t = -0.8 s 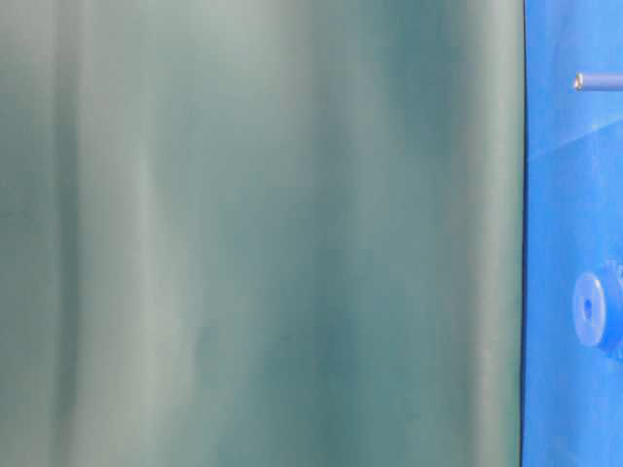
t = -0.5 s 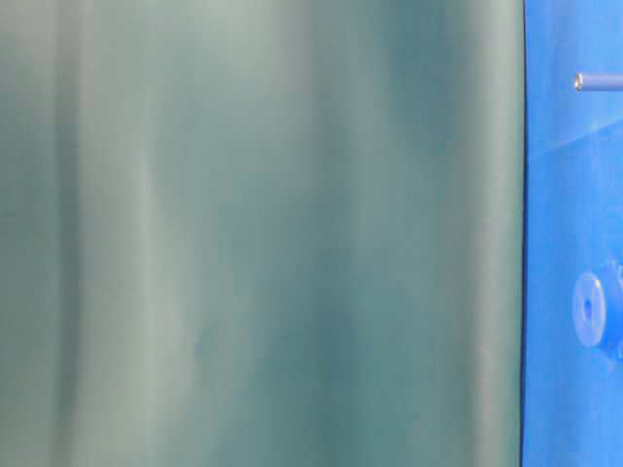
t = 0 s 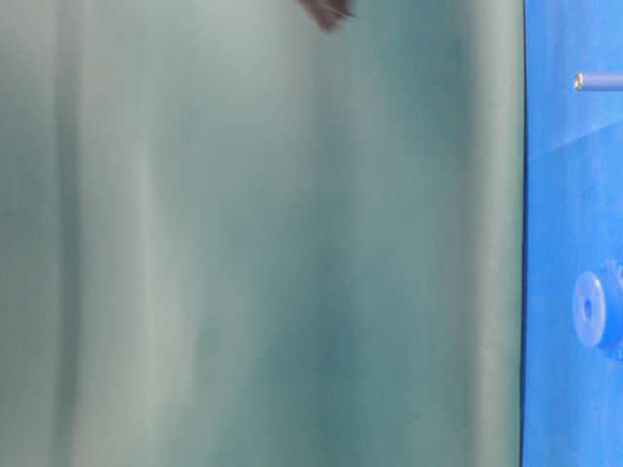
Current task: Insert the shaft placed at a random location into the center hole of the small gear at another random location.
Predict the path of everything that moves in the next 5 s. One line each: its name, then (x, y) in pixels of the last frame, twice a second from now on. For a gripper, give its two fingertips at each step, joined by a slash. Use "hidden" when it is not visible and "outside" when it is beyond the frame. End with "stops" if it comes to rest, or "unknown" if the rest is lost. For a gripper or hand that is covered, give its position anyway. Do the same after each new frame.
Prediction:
light blue shaft with metal tip: (604, 82) (604, 82) (604, 82) (578, 86) (545, 92) (512, 97) (506, 205) (499, 312) (534, 311) (569, 310) (596, 306)
black robot gripper: (337, 23)/(328, 27) (455, 55)/(437, 57) (574, 87)/(547, 86) (565, 98)/(543, 96) (523, 103)/(509, 101) (480, 108)/(475, 105) (474, 216)/(470, 211) (468, 324)/(465, 318) (504, 323)/(501, 317) (540, 322)/(537, 316) (570, 320)/(566, 314)

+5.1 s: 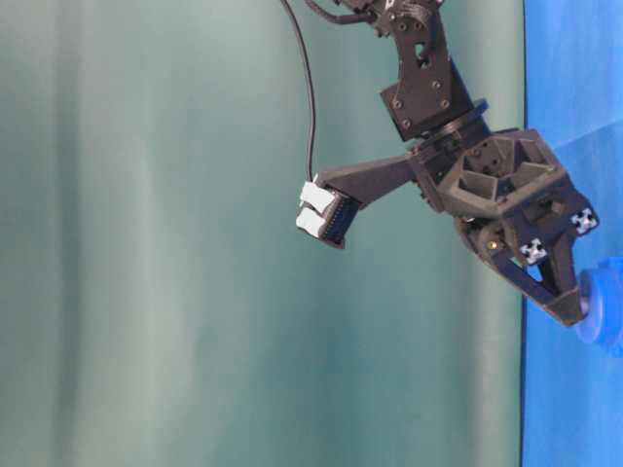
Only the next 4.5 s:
black robot gripper: (576, 319)/(572, 313) (584, 320)/(580, 314) (605, 333)/(570, 309) (455, 324)/(440, 309) (405, 260)/(394, 252) (382, 182)/(370, 180) (361, 116)/(349, 120) (354, 106)/(344, 111) stops

